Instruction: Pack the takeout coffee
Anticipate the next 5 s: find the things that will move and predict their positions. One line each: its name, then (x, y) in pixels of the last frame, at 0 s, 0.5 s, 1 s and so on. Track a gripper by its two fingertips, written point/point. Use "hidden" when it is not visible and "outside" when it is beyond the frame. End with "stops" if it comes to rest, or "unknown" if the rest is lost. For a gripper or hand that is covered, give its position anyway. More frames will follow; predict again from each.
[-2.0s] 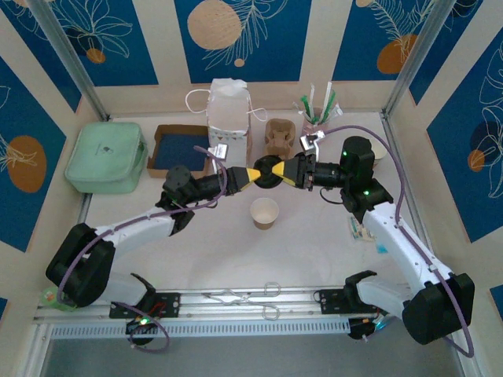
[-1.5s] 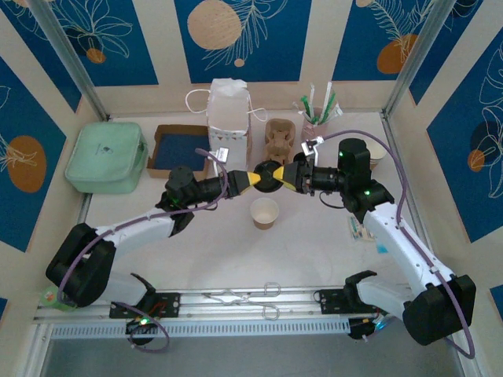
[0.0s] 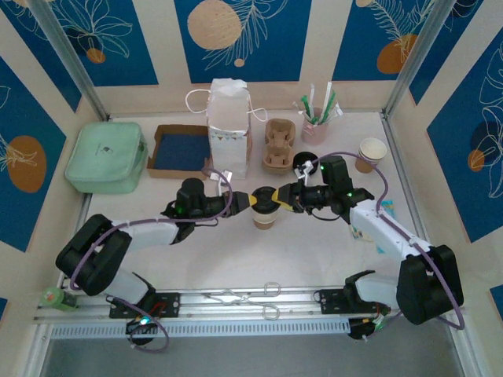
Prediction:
robot's left gripper: (253, 202)/(256, 200) (252, 207)/(255, 206) (252, 209)/(255, 208) (252, 209)/(255, 208) (251, 210)/(255, 208) (250, 210)/(255, 209) (248, 214)/(254, 212) stops
robot's right gripper: (274, 198)/(277, 201) (275, 202)/(278, 205) (274, 204)/(278, 208) (275, 205)/(279, 208) (275, 206)/(279, 209) (274, 205)/(279, 208) (274, 206)/(279, 208) (272, 206)/(279, 209) (271, 205)/(280, 209) (269, 206)/(279, 209) (267, 206)/(279, 209)

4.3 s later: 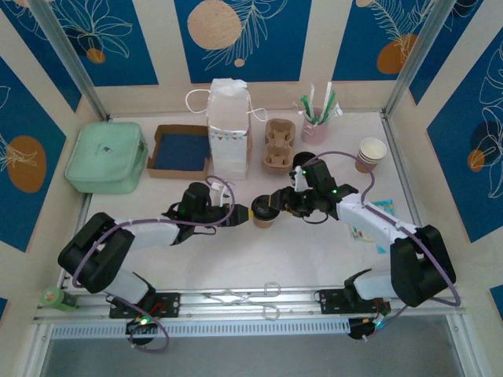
robot's right gripper: (271, 205)/(281, 209) (267, 206)/(279, 209) (266, 206)/(278, 209) (267, 207)/(280, 209) (266, 208)/(279, 211) (264, 209)/(278, 212) (261, 208)/(276, 210) (262, 211)/(278, 211) (265, 211)/(282, 211) (268, 213)/(286, 213) (276, 204)/(294, 205)

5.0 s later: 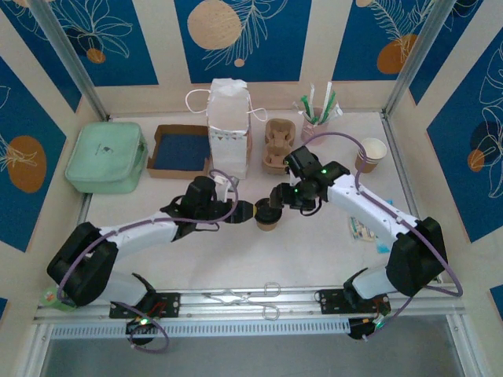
robot's left gripper: (245, 209)/(255, 210) (247, 214)/(260, 216) (249, 213)/(261, 216) (250, 213)/(262, 215) (253, 212)/(264, 214) (255, 212)/(264, 213) (256, 208)/(265, 209) (258, 201)/(266, 203) (259, 199)/(268, 200) (254, 200)/(268, 201) (251, 187)/(266, 189)

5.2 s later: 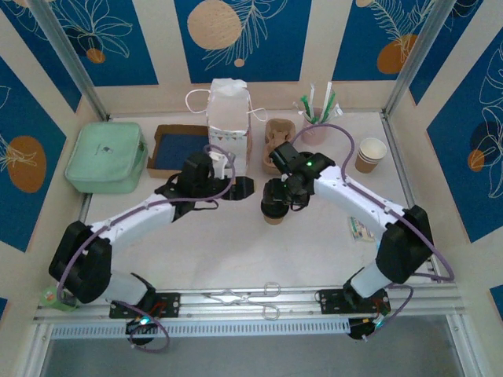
black cup lid: (275, 205) (275, 205) (275, 205) (275, 205) (275, 205) (291, 202) (325, 197) (359, 192) (373, 188) (373, 185) (373, 182)
brown paper cup: (274, 210) (274, 210) (274, 210) (274, 210) (274, 210) (290, 206) (323, 201) (357, 197) (370, 193) (370, 190) (370, 187)
robot's left gripper: (240, 185)/(255, 185) (220, 202)/(236, 201) (215, 201)/(233, 200) (215, 202)/(232, 201) stops
robot's right gripper: (271, 199)/(293, 201) (267, 204)/(290, 204) (265, 205)/(288, 205) (266, 205)/(288, 205) (267, 205)/(288, 205) (282, 198)/(301, 200) (316, 192)/(335, 198) (353, 186)/(370, 196) (375, 185)/(391, 198) (373, 183)/(390, 195) (367, 177)/(384, 189)

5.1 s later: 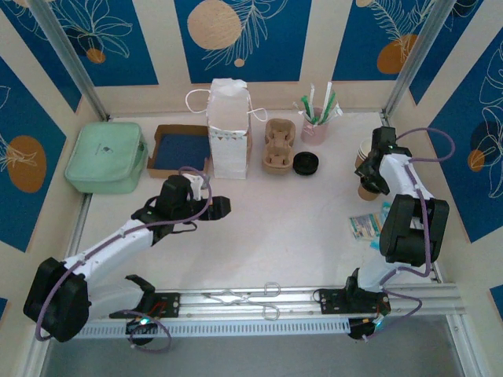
black cup lid: (373, 181) (369, 181) (364, 185) (363, 186) (361, 182) stops
brown paper cup: (370, 186) (368, 186) (360, 188) stops
robot's left gripper: (212, 205)/(229, 204) (211, 205)/(228, 204) (209, 203)/(227, 202) (208, 202)/(227, 202) (208, 200)/(227, 200) (207, 201)/(226, 200) (207, 200)/(225, 199) (195, 201)/(209, 193) stops
robot's right gripper: (366, 177)/(383, 188) (362, 175)/(381, 187) (354, 179)/(377, 191) (351, 178)/(376, 191) (350, 173)/(375, 186) (354, 171)/(380, 183) (329, 149)/(353, 160) (294, 157)/(306, 163) (289, 157)/(299, 162) (287, 158)/(296, 163) (286, 157)/(294, 162)

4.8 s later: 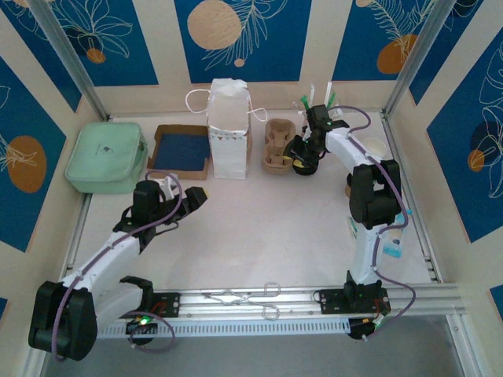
cardboard cup carrier: (279, 144) (278, 143) (277, 142) (275, 141) (278, 138) (279, 137) (273, 158) (267, 179) (266, 194) (274, 201) (281, 207)
robot's right gripper: (286, 158)/(295, 163) (285, 158)/(293, 163) (286, 159)/(290, 162) (286, 158)/(287, 158) (287, 148)/(288, 148) (288, 147)/(288, 148) (288, 156)/(288, 156) (285, 189)/(285, 189) (281, 211)/(281, 211) (295, 219)/(303, 222) (290, 200)/(305, 200)

